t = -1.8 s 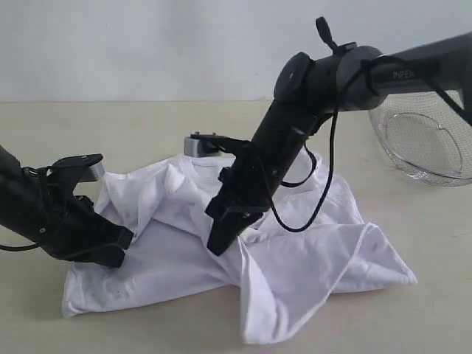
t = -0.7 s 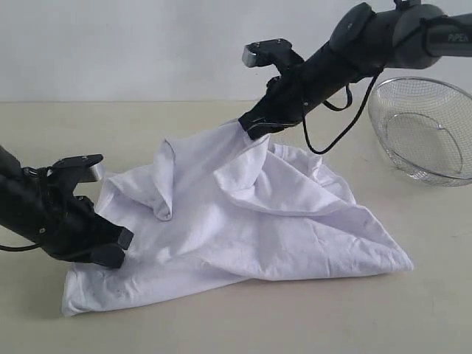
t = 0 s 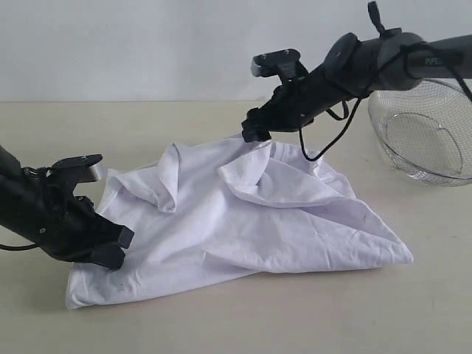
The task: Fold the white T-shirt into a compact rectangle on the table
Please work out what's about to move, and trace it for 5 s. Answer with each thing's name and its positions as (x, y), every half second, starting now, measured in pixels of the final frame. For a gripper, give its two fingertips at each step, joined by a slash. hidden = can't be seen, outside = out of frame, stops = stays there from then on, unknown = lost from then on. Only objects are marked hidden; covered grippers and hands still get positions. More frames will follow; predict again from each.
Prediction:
white T-shirt: (232, 221) (232, 221) (232, 221) (232, 221) (233, 218) (235, 216) (236, 216) (236, 216) (233, 214) (229, 212) (229, 212)
robot's left gripper: (121, 262)/(124, 262) (121, 261)/(123, 262) (121, 262)/(124, 262) (121, 262)/(124, 262) (121, 262)/(124, 262) (122, 264)/(124, 264) (121, 261)/(123, 262) (124, 220)/(127, 220) (185, 184)/(187, 184) (147, 167)/(149, 168) (131, 139)/(133, 140)
robot's right gripper: (245, 136)/(274, 126) (239, 196)/(264, 176) (250, 212)/(265, 196) (268, 198)/(269, 198) (318, 153)/(318, 153) (328, 138)/(340, 129) (357, 108)/(360, 106) (300, 135)/(301, 134) (313, 151)/(313, 151) (315, 156)/(315, 156) (316, 161)/(316, 161)

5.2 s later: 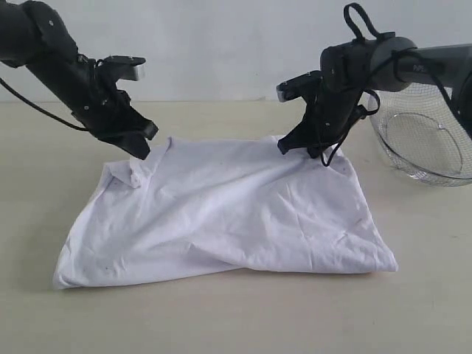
white T-shirt: (229, 212) (229, 212) (226, 209) (223, 207) (223, 210) (223, 211) (226, 219) (241, 254) (246, 265) stops
robot's left gripper: (142, 154)/(144, 154) (139, 172)/(142, 173) (137, 160)/(139, 161) (123, 133)/(125, 134) (138, 141)/(140, 142) (149, 202)/(151, 202) (151, 251)/(154, 252) (158, 304)/(160, 305) (168, 240)/(170, 241) (149, 227)/(152, 228) (124, 163)/(127, 163)
robot's right gripper: (317, 161)/(317, 161) (317, 161)/(317, 161) (317, 165)/(317, 165) (318, 165)/(318, 165) (290, 184)/(290, 184) (324, 144)/(324, 144) (292, 222)/(292, 222) (329, 271)/(329, 271) (316, 222)/(316, 221) (314, 254)/(314, 254) (315, 257)/(315, 257)

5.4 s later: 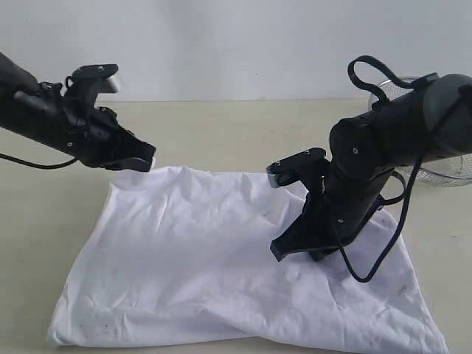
white T-shirt: (244, 264) (244, 263) (243, 263) (245, 263) (247, 263) (249, 263) (249, 263) (249, 263) (253, 259) (264, 251) (254, 248)
robot's left gripper: (149, 166)/(151, 166) (147, 189)/(150, 190) (101, 132)/(104, 132) (151, 213)/(153, 213) (144, 267)/(147, 268) (147, 244)/(149, 244) (151, 235)/(153, 235) (153, 237)/(155, 237) (154, 239)/(156, 239) (154, 241)/(156, 242) (156, 244)/(159, 244)
robot's right gripper: (315, 258)/(315, 258) (315, 258)/(315, 258) (315, 258)/(315, 258) (318, 260)/(318, 260) (332, 268)/(332, 268) (418, 211)/(418, 211) (431, 221)/(431, 221) (382, 241)/(424, 259) (336, 262)/(366, 268) (348, 254)/(350, 254) (360, 218)/(360, 219)

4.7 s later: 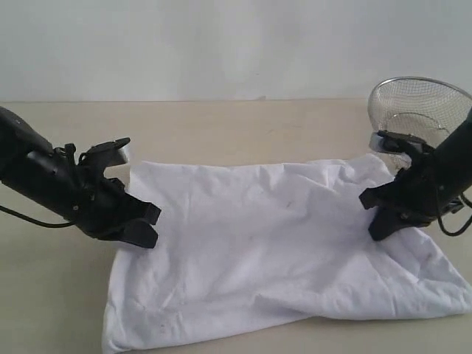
white T-shirt: (268, 247) (245, 249) (222, 250) (210, 252) (205, 254) (201, 257) stops
robot's left gripper: (155, 244)/(157, 244) (156, 244)/(159, 244) (157, 244)/(159, 245) (148, 223)/(150, 224) (127, 249)/(129, 249) (123, 249)/(125, 249) (123, 247)/(125, 248) (122, 243)/(124, 243) (120, 235)/(123, 235) (120, 232)/(123, 232) (114, 215)/(117, 216)
robot's right gripper: (370, 237)/(371, 237) (324, 205)/(325, 205) (232, 190)/(233, 190) (213, 227)/(214, 227) (187, 234)/(188, 234) (142, 246)/(192, 228) (213, 186)/(234, 174) (308, 213)/(308, 212) (275, 256)/(276, 256) (239, 172)/(240, 172) (172, 173)/(172, 173)

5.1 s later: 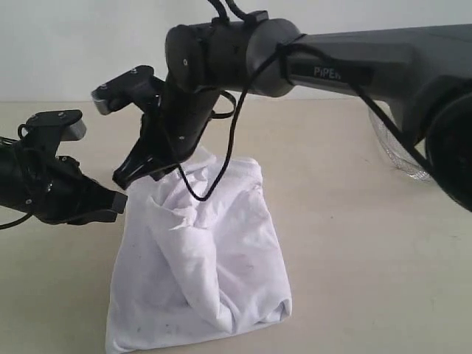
white T-shirt: (198, 254) (198, 254) (198, 254) (198, 254) (198, 254) (198, 254) (198, 254) (200, 254) (198, 252) (181, 249) (167, 248)
robot's left gripper: (114, 214)/(116, 215) (116, 213)/(119, 213) (99, 205)/(101, 206) (49, 214)/(52, 213) (147, 216)/(149, 216) (161, 220)/(168, 219) (144, 225)/(170, 220) (162, 225)/(188, 217) (186, 203)/(189, 203) (156, 205)/(159, 205) (132, 196)/(135, 196)
robot's right gripper: (155, 175)/(155, 174) (239, 176)/(239, 176) (207, 274)/(208, 274) (145, 298)/(145, 297) (303, 172)/(303, 172) (303, 227)/(303, 226) (301, 226)/(301, 226) (300, 226)/(301, 226) (302, 231)/(303, 231) (295, 238)/(295, 238) (233, 268)/(233, 268)

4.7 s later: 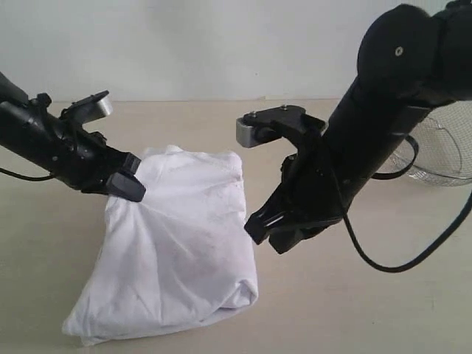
white T-shirt: (172, 248) (163, 248) (154, 248) (145, 249) (143, 249) (145, 249) (145, 249) (147, 250) stops
robot's left gripper: (140, 198)/(143, 198) (133, 196)/(135, 196) (121, 213)/(123, 213) (112, 219)/(114, 219) (78, 216)/(110, 211) (115, 137)/(141, 134) (145, 175)/(166, 173) (147, 178)/(167, 175) (154, 185)/(167, 184) (153, 155)/(155, 155) (146, 143)/(148, 143)
robot's right gripper: (275, 247)/(275, 246) (221, 264)/(221, 264) (218, 295)/(218, 295) (213, 296)/(213, 296) (215, 299)/(215, 299) (215, 300)/(215, 300) (215, 301)/(216, 301) (222, 307)/(222, 307) (221, 309)/(221, 309) (221, 310)/(221, 310) (228, 280)/(228, 280)

